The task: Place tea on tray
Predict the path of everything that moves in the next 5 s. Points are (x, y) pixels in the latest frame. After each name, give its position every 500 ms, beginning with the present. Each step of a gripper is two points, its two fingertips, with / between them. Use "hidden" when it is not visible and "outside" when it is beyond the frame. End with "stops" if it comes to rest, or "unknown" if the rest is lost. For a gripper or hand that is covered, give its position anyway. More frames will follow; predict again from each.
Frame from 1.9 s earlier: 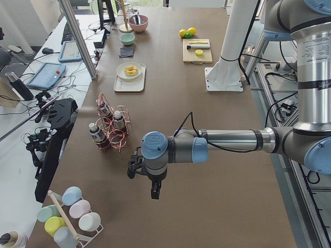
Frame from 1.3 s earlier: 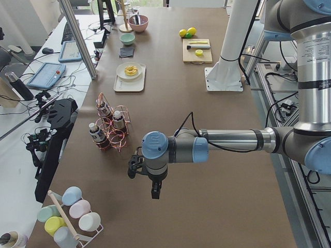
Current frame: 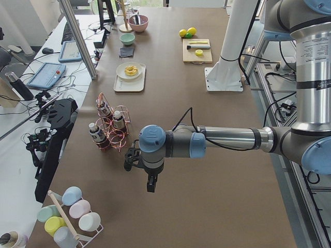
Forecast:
robot's left gripper: (153, 189)/(157, 169) (133, 176)/(140, 157) (125, 168)/(134, 151) (121, 160)/(130, 145) (119, 142)/(126, 127) (117, 127)/(122, 114) (117, 117)/(121, 104) (116, 117)/(120, 105) (116, 120)/(120, 109) (116, 117)/(118, 112) (114, 115)/(116, 110)
robot's right gripper: (167, 7)/(167, 2) (166, 7)/(167, 2) (161, 4)/outside (159, 3)/outside (157, 5)/(155, 0) (157, 8)/(155, 4) stops

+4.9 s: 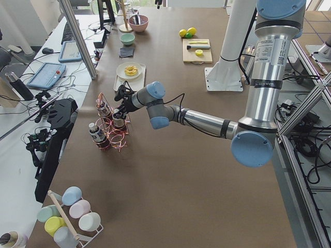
tea bottle with white cap: (119, 123) (119, 112) (118, 101) (126, 89) (140, 76) (153, 64) (153, 64) (154, 66) (154, 68) (155, 69) (154, 72)
robot's left gripper: (115, 116)/(117, 111) (112, 109)/(114, 104) (108, 99)/(111, 94) (120, 73)/(123, 69) (135, 55)/(137, 51) (150, 51)/(152, 48) (151, 55)/(153, 52) (151, 59)/(153, 56) (153, 60)/(154, 58) stops

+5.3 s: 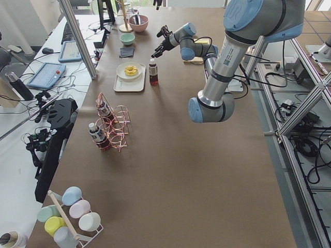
robot's left gripper: (152, 58)/(155, 53) (148, 56)/(153, 49) (143, 66)/(148, 56) (144, 87)/(149, 77) (147, 106)/(153, 96) (148, 118)/(156, 108) stops
robot's right gripper: (156, 9)/(153, 6) (153, 10)/(151, 7) (146, 18)/(143, 16) (151, 32)/(145, 29) (157, 43)/(151, 39) (159, 52)/(154, 47) (154, 60)/(150, 55) (152, 63)/(148, 57) (150, 61)/(147, 56) stops

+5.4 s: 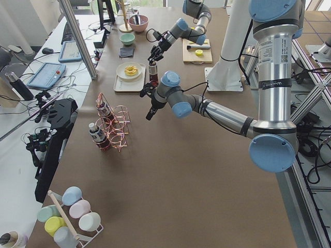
tea bottle with white cap: (154, 73) (145, 72) (136, 71) (130, 70) (130, 72) (129, 74) stops
robot's left gripper: (148, 119)/(155, 109) (148, 119)/(155, 109) (148, 120)/(155, 108) (147, 120)/(154, 108) (147, 119)/(154, 108) (147, 119)/(154, 107) (140, 129)/(148, 116) (134, 157)/(143, 140) (152, 187)/(158, 167) (163, 197)/(169, 177) (162, 195)/(168, 175)
robot's right gripper: (146, 59)/(145, 57) (135, 53)/(134, 50) (122, 57)/(122, 55) (121, 62)/(120, 59) (121, 63)/(121, 61) (122, 64)/(121, 58) (126, 57)/(125, 51) (136, 37)/(137, 33) (150, 19)/(150, 14) (161, 17)/(161, 12) (165, 8)/(165, 3)

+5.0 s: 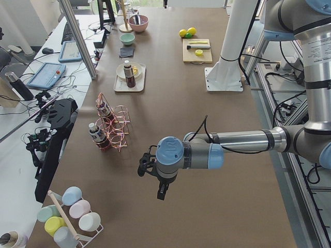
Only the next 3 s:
robot's left gripper: (162, 195)/(168, 175) (165, 198)/(170, 178) (166, 199)/(171, 179) (166, 202)/(171, 183) stops

